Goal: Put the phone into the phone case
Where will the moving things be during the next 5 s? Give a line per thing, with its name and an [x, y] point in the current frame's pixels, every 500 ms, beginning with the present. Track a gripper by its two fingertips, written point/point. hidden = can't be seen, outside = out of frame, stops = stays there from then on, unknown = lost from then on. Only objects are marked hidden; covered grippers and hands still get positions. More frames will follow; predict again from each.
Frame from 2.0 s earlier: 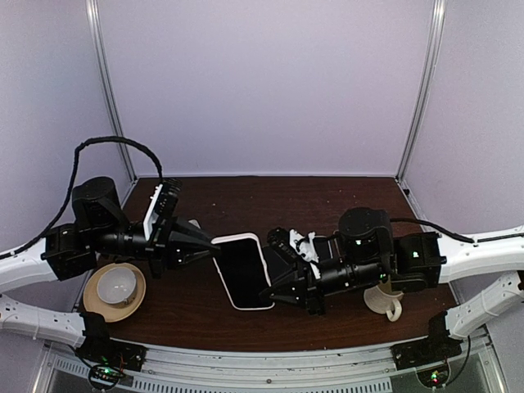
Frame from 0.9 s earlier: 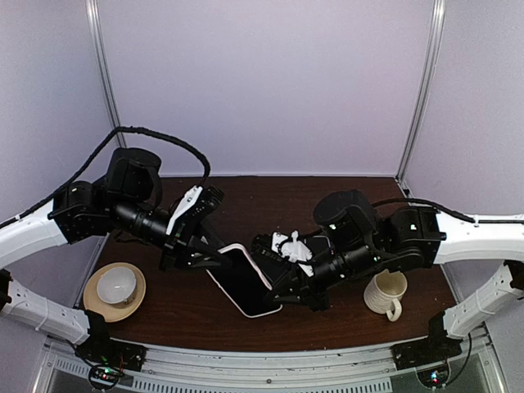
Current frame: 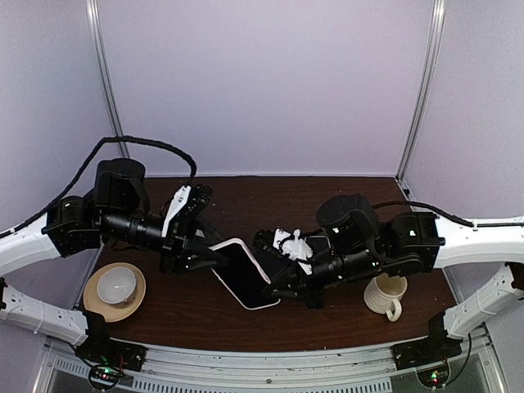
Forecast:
phone in pale pink case: [244, 273] [281, 233] [301, 210] [295, 208] [297, 205] [309, 206] [311, 212] [313, 216] stops
robot's left gripper: [228, 243]/[227, 262] [202, 186]/[221, 222] [198, 201]/[223, 221] [180, 214]/[206, 223] stops
robot's right gripper: [265, 291]/[265, 289] [291, 250]/[292, 250] [317, 226]/[318, 226] [299, 222]/[300, 222] [307, 208]/[308, 208] [313, 216]/[314, 216] [319, 220]/[323, 221] [321, 224]/[327, 225] [316, 223]/[326, 225] [312, 223]/[325, 226] [309, 224]/[325, 226]

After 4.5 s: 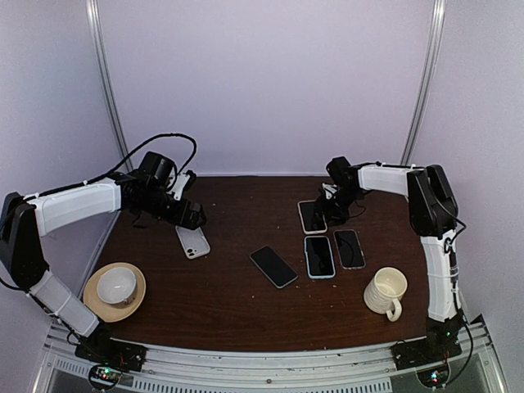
translucent white phone case: [192, 239] [192, 239] [192, 239] [192, 239] [218, 277] [234, 311] [235, 315] [235, 316] [246, 313] [263, 321] [266, 328]
robot's left gripper: [180, 215]/[206, 222] [181, 218]/[206, 224] [193, 237]/[208, 241] [206, 250]/[212, 252] [228, 284]/[229, 284] [230, 337]/[230, 338] [225, 324]/[222, 337] [194, 305]/[207, 324] [198, 306]/[211, 323] [198, 286]/[213, 306] [178, 251]/[197, 263]
robot's right gripper: [312, 223]/[325, 226] [309, 224]/[326, 226] [311, 214]/[334, 214] [320, 223]/[344, 221] [324, 222]/[349, 221] [306, 239]/[330, 233] [258, 270]/[274, 260] [248, 291]/[257, 286] [264, 298]/[265, 297] [287, 339]/[298, 334] [249, 307]/[267, 289]

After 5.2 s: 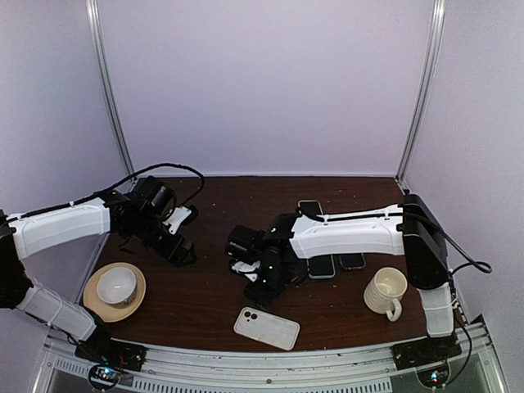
translucent white phone case: [267, 328] [267, 328] [266, 317] [266, 312] [266, 311] [266, 311] [266, 311] [266, 311] [266, 311] [271, 311] [278, 311]
bare black-screen phone: [273, 267] hidden hidden [273, 267] [273, 267] [273, 267] [273, 267] [281, 246] [306, 235] [324, 229] [333, 225]
robot's left gripper: [176, 249]/[195, 261] [177, 250]/[196, 262] [177, 251]/[195, 262] [177, 251]/[195, 262] [177, 251]/[196, 263] [178, 252]/[196, 264] [178, 252]/[197, 264] [192, 259]/[205, 273] [234, 309]/[235, 322] [250, 305]/[251, 314] [265, 303]/[265, 312]
robot's right gripper: [258, 308]/[270, 293] [265, 316]/[272, 309] [277, 303]/[277, 303] [257, 294]/[283, 280] [257, 259]/[284, 245] [260, 272]/[284, 257] [263, 270]/[282, 258] [268, 252]/[289, 241] [294, 236]/[317, 225] [312, 227]/[336, 218] [327, 222]/[352, 213]

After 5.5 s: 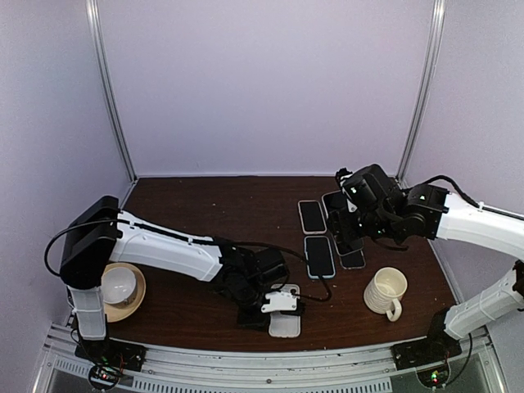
bare black-screen phone: [342, 222] [331, 233] [321, 245] [305, 265] [296, 290] [292, 297] [292, 285] [291, 263] [289, 233] [289, 218] [272, 219]
robot's left gripper: [266, 322]/[265, 331] [278, 321]/[278, 330] [225, 238]/[236, 249] [191, 219]/[216, 241] [190, 219]/[215, 241] [191, 221]/[216, 243] [192, 223]/[217, 244] [193, 224]/[218, 245] [206, 231]/[226, 251] [218, 204]/[222, 220] [245, 221]/[249, 230]
robot's right gripper: [330, 223]/[355, 215] [333, 226]/[358, 219] [317, 239]/[343, 231] [282, 273]/[310, 264] [273, 301]/[300, 292] [278, 307]/[304, 298] [280, 305]/[307, 296] [284, 244]/[309, 242] [277, 237]/[302, 221] [283, 239]/[291, 201] [266, 238]/[267, 202]

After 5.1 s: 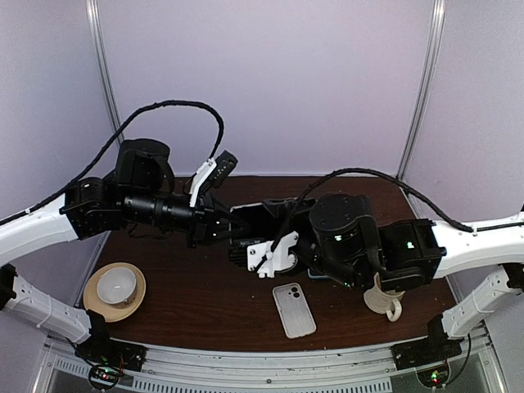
bare black-screen phone: [270, 219] [243, 196] [238, 181] [244, 171] [244, 164] [268, 169] [307, 193] [308, 240] [291, 286] [291, 301] [292, 301]
robot's left gripper: [247, 223]/[249, 228] [232, 215]/[233, 217] [223, 202]/[225, 206] [223, 183]/[226, 186] [223, 182]/[226, 185] [218, 178]/[242, 212] [203, 198]/[228, 229] [188, 216]/[214, 235] stops
robot's right gripper: [264, 240]/[265, 204] [259, 230]/[277, 180] [247, 165]/[282, 165] [241, 159]/[266, 175] [230, 155]/[250, 165] [239, 167]/[262, 173] [303, 189]/[334, 183] [295, 230]/[325, 218] [269, 296]/[296, 284] [280, 307]/[306, 296] [279, 300]/[306, 290]

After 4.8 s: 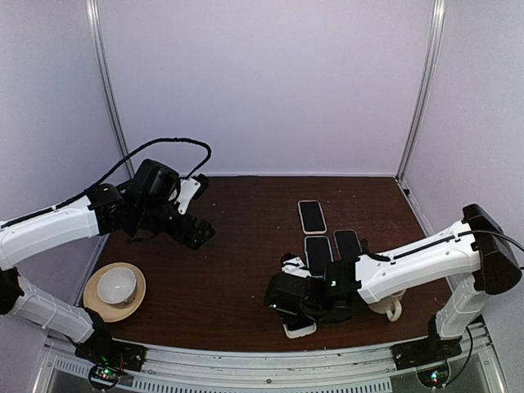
robot's right gripper: [281, 303]/[308, 294] [281, 303]/[308, 293] [281, 307]/[308, 298] [274, 302]/[301, 293] [274, 304]/[301, 295] [282, 308]/[309, 298] [281, 312]/[307, 303] [279, 313]/[305, 303] [279, 313]/[306, 303] [281, 313]/[310, 301] [301, 314]/[313, 309]

